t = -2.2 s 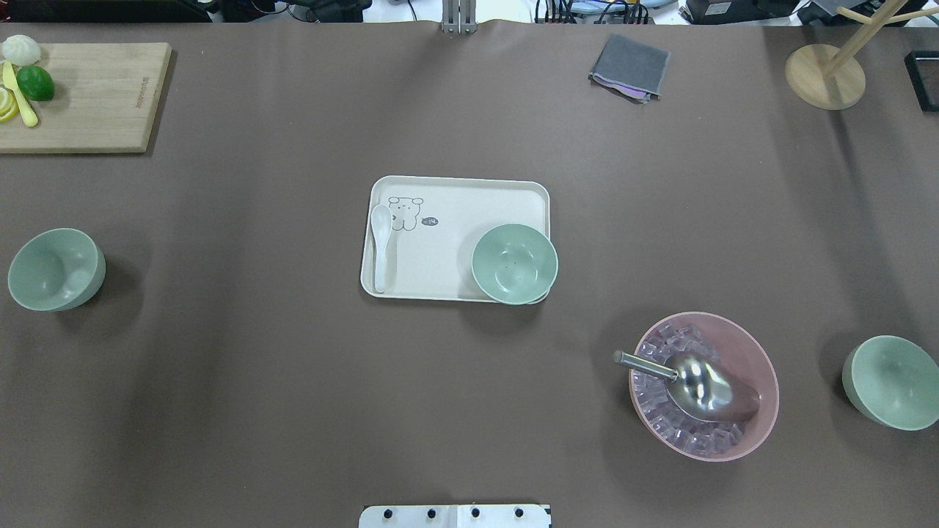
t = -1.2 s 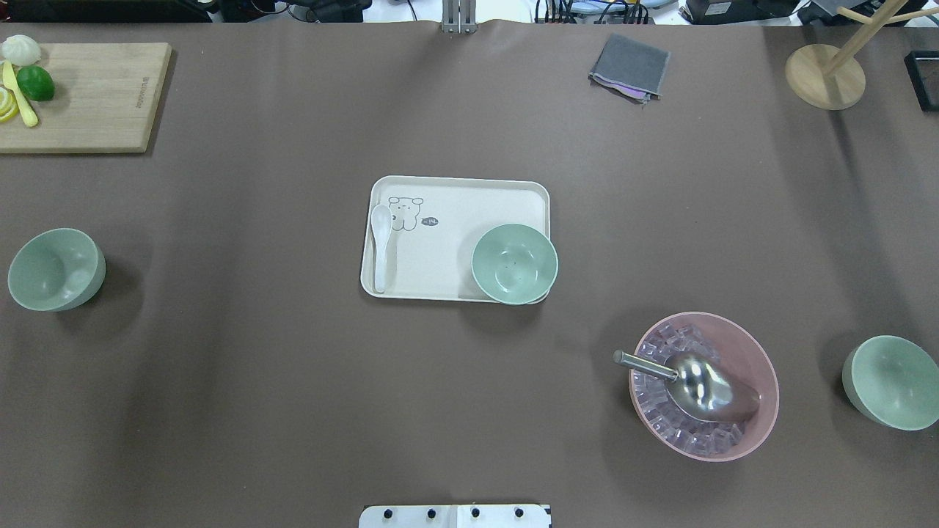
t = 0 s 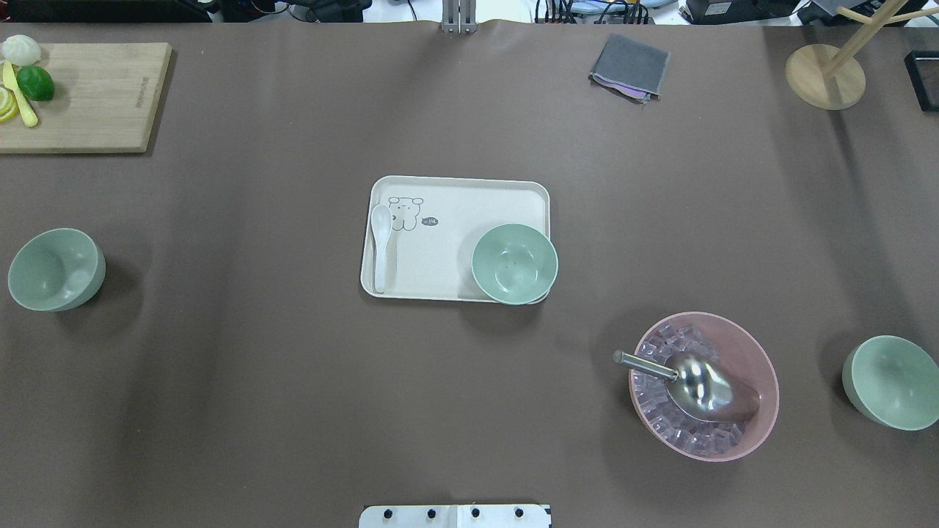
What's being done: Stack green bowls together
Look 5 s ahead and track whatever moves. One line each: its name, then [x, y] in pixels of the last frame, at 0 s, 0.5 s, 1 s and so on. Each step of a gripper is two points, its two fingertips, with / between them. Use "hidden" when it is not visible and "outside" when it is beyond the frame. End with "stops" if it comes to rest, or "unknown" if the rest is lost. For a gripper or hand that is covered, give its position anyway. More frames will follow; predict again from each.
robot's left gripper: outside outside outside outside outside outside outside outside/[31, 234] [14, 248]/[52, 253] [33, 257]/[38, 258] [28, 268]/[29, 268]
robot's right gripper: outside outside outside outside outside [927, 169]/outside [902, 173]/outside [894, 175]/outside [892, 172]/[938, 172] [877, 166]/[925, 167] [875, 166]/[923, 168]

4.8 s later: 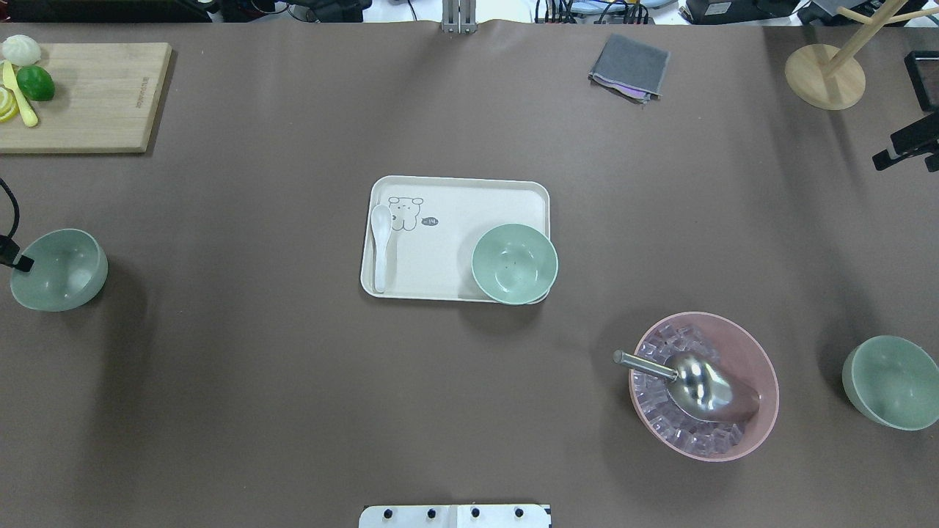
green bowl: [59, 270] [63, 261] [116, 188] [182, 130] [273, 135] [363, 140] [390, 140] [399, 139] [405, 138] [408, 137] [450, 162]
green bowl: [892, 383] [892, 383] [892, 383] [892, 383] [892, 383] [892, 383] [895, 384] [898, 386] [904, 389] [921, 357] [927, 275]
robot's left gripper: [27, 265]/[29, 265] [32, 263]/[34, 263] [73, 204]/[75, 203] [146, 143]/[148, 142] [279, 159]/[281, 158] [339, 165]/[341, 164] [365, 165]/[367, 164] [367, 165]/[369, 163] [367, 165]/[369, 163] [369, 164]/[371, 162] [404, 184]/[406, 182]
robot's right gripper: [875, 166]/[923, 167] [875, 166]/[923, 167] [879, 189]/[924, 189] [902, 270]/outside [926, 323]/outside [918, 344]/outside [909, 362]/outside [916, 376]/[937, 375] [936, 386]/[937, 386] outside outside

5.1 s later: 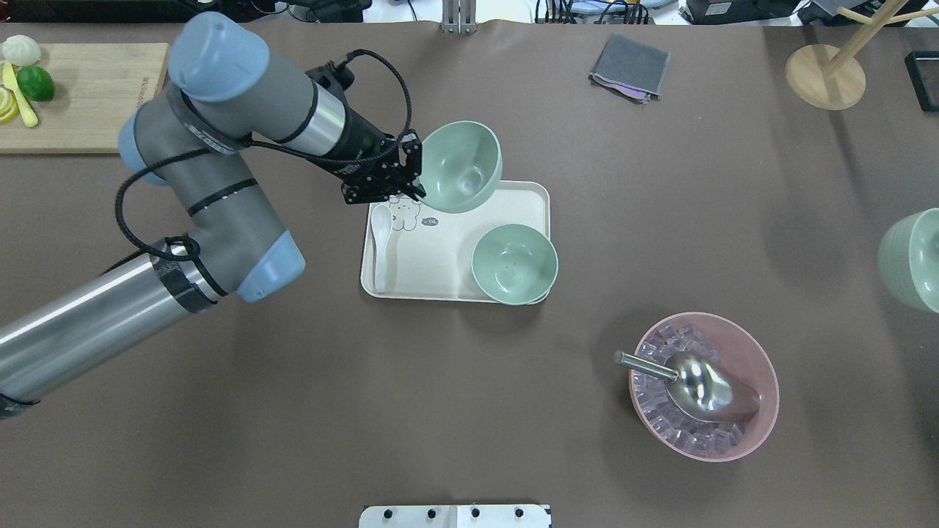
green bowl: [458, 167] [512, 220] [519, 235] [512, 229] [513, 233] [516, 246] [516, 260] stops
green bowl: [927, 261] [908, 208] [904, 198] [904, 197] [904, 197] [904, 197] [882, 190] [784, 162] [686, 135] [584, 168] [536, 209]
robot's left gripper: [417, 192]/[419, 191] [472, 249]/[475, 248] [480, 261]/[482, 260] [473, 253]/[475, 251] [476, 260]/[478, 258] [477, 265]/[480, 263] [456, 275]/[486, 256] [434, 262]/[478, 232] [366, 196]/[411, 165] [327, 168]/[373, 135] [322, 166]/[367, 133]
robot's right gripper: outside [935, 224]/[936, 225] [931, 215]/[932, 216] [930, 214]/[931, 214] [930, 214]/[931, 214] [930, 214]/[931, 215] [930, 213]/[931, 214] [906, 164]/[907, 165] [776, 105]/[777, 106] [618, 190]/[620, 191] [572, 232]/[574, 233]

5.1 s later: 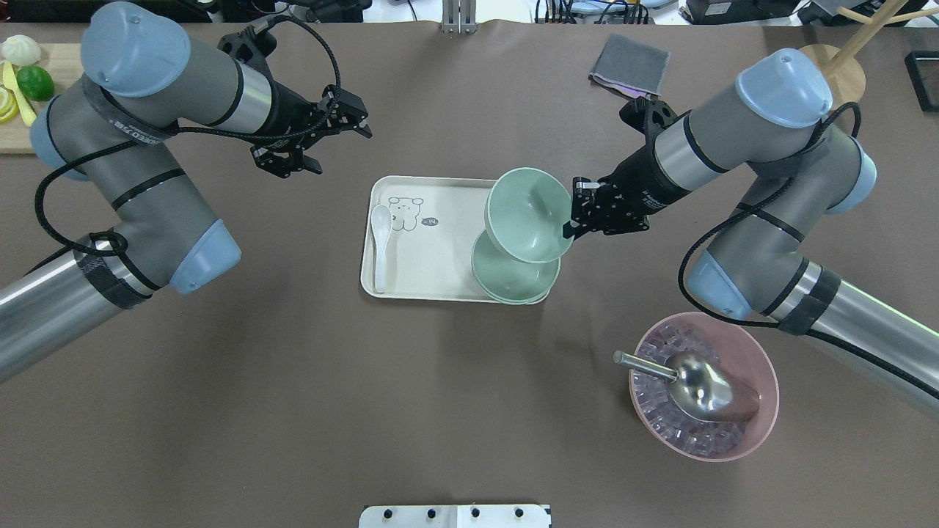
green bowl: [528, 216] [522, 225] [515, 241] [514, 243] [519, 239] [522, 238] [520, 245] [518, 251] stops
robot's left gripper: [322, 166]/[367, 133] [318, 166]/[363, 134] [314, 168]/[358, 136] [312, 169]/[357, 137] [312, 169]/[357, 137] [311, 170]/[355, 138] [310, 170]/[354, 139] [310, 171]/[354, 139] [309, 171]/[353, 140] [286, 148]/[330, 117] [133, 110]/[185, 99]
robot's right gripper: [567, 232]/[569, 233] [559, 240]/[561, 241] [547, 259]/[549, 259] [553, 255]/[555, 255] [564, 250]/[566, 251] [558, 255]/[560, 256] [554, 261]/[555, 262] [555, 264]/[558, 265] [539, 249]/[577, 264] [569, 165]/[617, 189] [709, 84]/[762, 97]

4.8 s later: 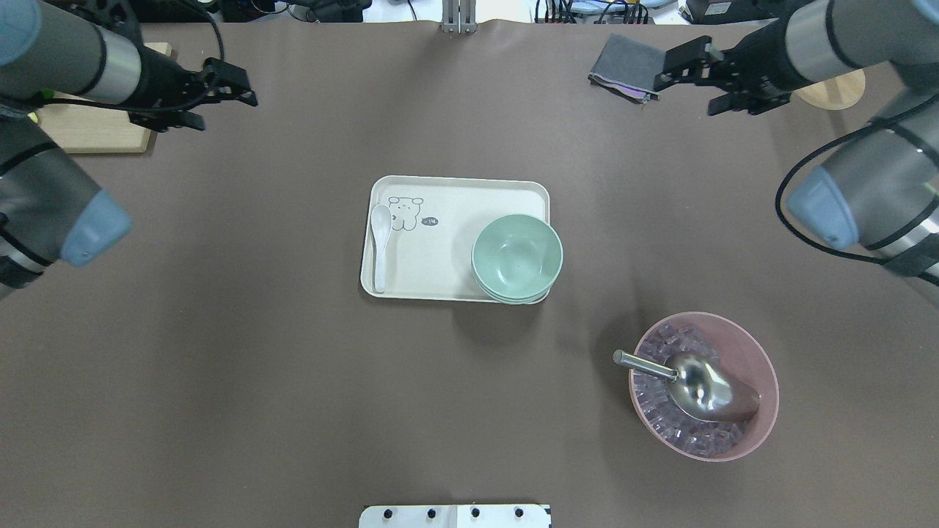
robot's left gripper: [206, 123]/[254, 102] [18, 101]/[76, 105] outside outside outside outside outside outside outside outside outside
robot's right gripper: [652, 92]/[700, 114] [801, 117]/[859, 112] [905, 188]/outside outside outside outside outside outside outside outside outside

